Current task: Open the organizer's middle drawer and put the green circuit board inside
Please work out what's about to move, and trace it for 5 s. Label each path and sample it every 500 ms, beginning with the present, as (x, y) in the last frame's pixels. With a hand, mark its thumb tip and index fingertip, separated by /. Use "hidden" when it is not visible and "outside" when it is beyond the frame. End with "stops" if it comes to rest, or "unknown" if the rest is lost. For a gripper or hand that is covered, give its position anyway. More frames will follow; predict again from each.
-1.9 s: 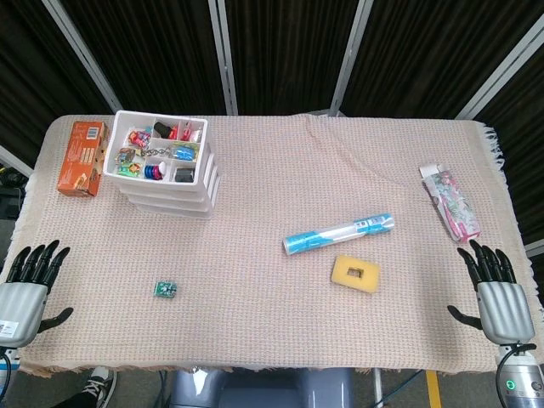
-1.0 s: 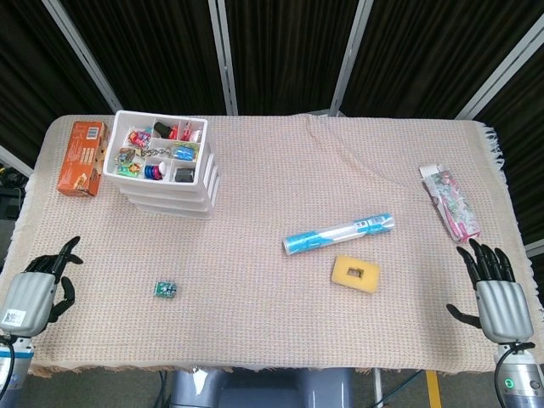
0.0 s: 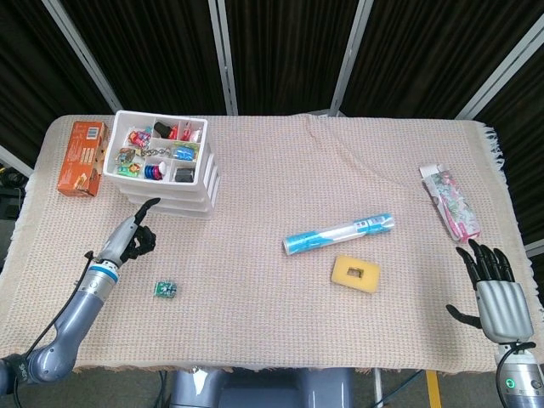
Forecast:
clear plastic middle drawer: (164, 173) (164, 173) (164, 173) (164, 178) (163, 181) (162, 182) (162, 182) (161, 187) (159, 196) (154, 212) (154, 212)
left robot hand: (144, 229)/(160, 199) (152, 225)/(166, 196) (157, 223)/(172, 196) (156, 221)/(175, 201) (142, 233)/(164, 225) (125, 228)/(146, 212) (117, 214)/(135, 192) (122, 211)/(137, 202) (122, 214)/(136, 213) (116, 228)/(132, 227) (104, 225)/(120, 193)

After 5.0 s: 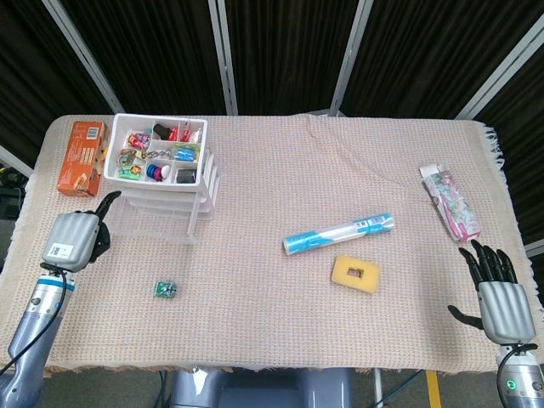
green circuit board: (166, 290) (166, 290) (166, 290) (166, 290) (166, 290) (166, 290) (167, 290) (176, 275) (169, 229) (150, 211) (155, 224)
left robot hand: (104, 225)/(120, 193) (111, 290)/(137, 257) (137, 326)/(159, 275) (149, 312)/(165, 272) (156, 308)/(171, 272) (162, 302)/(174, 275) (167, 297)/(175, 277) (173, 283)/(182, 263) (165, 238)/(174, 217) (145, 220)/(154, 194) (142, 232)/(152, 196)

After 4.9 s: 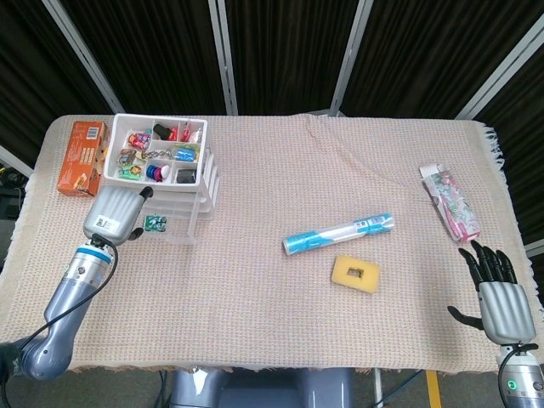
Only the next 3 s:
green circuit board: (155, 224) (155, 224) (155, 224) (155, 224) (157, 212) (159, 201) hidden
clear plastic middle drawer: (154, 212) (154, 212) (154, 212) (154, 212) (157, 201) (161, 184) (163, 175)
left robot hand: (142, 229)/(150, 193) (141, 242)/(160, 208) (139, 266)/(156, 242) (141, 275)/(154, 256) (148, 256)/(160, 236) (150, 233)/(159, 211) (145, 221)/(152, 200)

